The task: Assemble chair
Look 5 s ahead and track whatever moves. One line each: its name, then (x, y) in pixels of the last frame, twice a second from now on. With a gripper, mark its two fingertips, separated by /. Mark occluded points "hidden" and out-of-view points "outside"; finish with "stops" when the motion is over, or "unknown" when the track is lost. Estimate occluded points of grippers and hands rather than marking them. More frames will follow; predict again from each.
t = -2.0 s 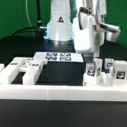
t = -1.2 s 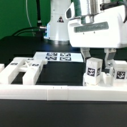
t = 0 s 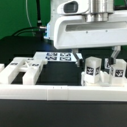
white chair leg: (93, 70) (93, 70) (93, 70) (93, 70) (91, 71) (90, 71) (92, 71) (92, 72) (93, 72) (93, 73) (93, 73)
gripper: (83, 66)/(109, 64) (83, 66)/(106, 63) (87, 66)/(104, 63) (90, 66)/(100, 64) (87, 66)/(95, 64) (85, 66)/(95, 65) (87, 66)/(98, 67) (87, 66)/(96, 67) (88, 66)/(93, 68) (93, 66)/(93, 68) (90, 63)/(94, 68)

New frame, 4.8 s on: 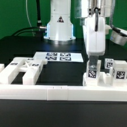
gripper: (92, 65)/(93, 68) (85, 62)/(99, 67) (82, 63)/(103, 67) (81, 63)/(107, 65) (78, 64)/(104, 64) (82, 64)/(105, 63) (86, 67)/(102, 63) (90, 66)/(98, 64) (90, 66)/(98, 65) (89, 65)/(100, 66) (88, 65)/(100, 66)

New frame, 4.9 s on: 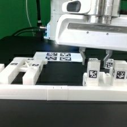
white chair leg: (93, 73) (93, 73) (92, 73) (92, 73) (91, 72) (89, 72) stops
white chair seat with leg: (107, 80) (107, 80) (106, 80) (106, 80) (105, 80) (104, 79) stops
gripper: (88, 65)/(100, 66) (89, 64)/(99, 67) (89, 64)/(97, 67) (92, 64)/(95, 67) (91, 63)/(90, 66) (94, 54)/(93, 60) (100, 42)/(101, 46) (99, 41)/(101, 45) (97, 41)/(102, 45) (86, 44)/(104, 47) (81, 47)/(104, 49)

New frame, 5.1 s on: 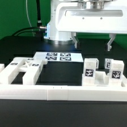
white chair leg: (89, 72) (89, 72) (89, 72) (89, 72) (89, 72) (89, 72) (89, 71) (86, 69) (82, 61) (74, 52) (68, 55)
white chair seat with leg: (104, 79) (104, 79) (104, 79) (104, 79) (103, 79) (103, 79) (103, 79) (99, 77) (94, 69) (87, 59) (81, 57)
gripper: (81, 48)/(105, 50) (80, 52)/(104, 53) (74, 60)/(98, 62) (71, 70)/(94, 72) (71, 72)/(94, 74) (70, 80)/(92, 83) (74, 81)/(87, 83) (79, 82)/(80, 82) (72, 67)/(73, 67) (69, 62)/(70, 62) (58, 56)/(59, 56)

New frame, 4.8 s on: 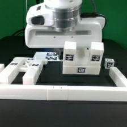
white chair leg: (70, 54) (66, 57) (62, 60) (59, 64) (58, 67) (58, 69) stops
white chair seat with leg: (83, 58) (79, 55) (76, 53) (73, 55) (73, 58) (73, 60) stops
gripper: (63, 59)/(64, 59) (57, 56)/(58, 56) (55, 55)/(56, 55) (52, 52)/(58, 53) (42, 54)/(62, 54) (34, 50)/(55, 50) (32, 51)/(53, 51) (18, 53)/(43, 51) (10, 54)/(35, 54) (21, 63)/(44, 64) (21, 68)/(44, 68)

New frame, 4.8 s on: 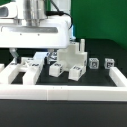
white chair backrest: (23, 69) (23, 69) (21, 69) (21, 64) (21, 58) (24, 44) (37, 33) (52, 30) (66, 30) (73, 33) (73, 34)
gripper: (20, 63)/(44, 64) (19, 72)/(41, 73) (17, 78)/(39, 79) (24, 79)/(37, 79) (24, 74)/(34, 74) (23, 53)/(33, 52) (45, 35)/(55, 34) (52, 36)/(61, 36) (69, 31)/(78, 31) (74, 36)/(83, 36) (74, 39)/(83, 39)

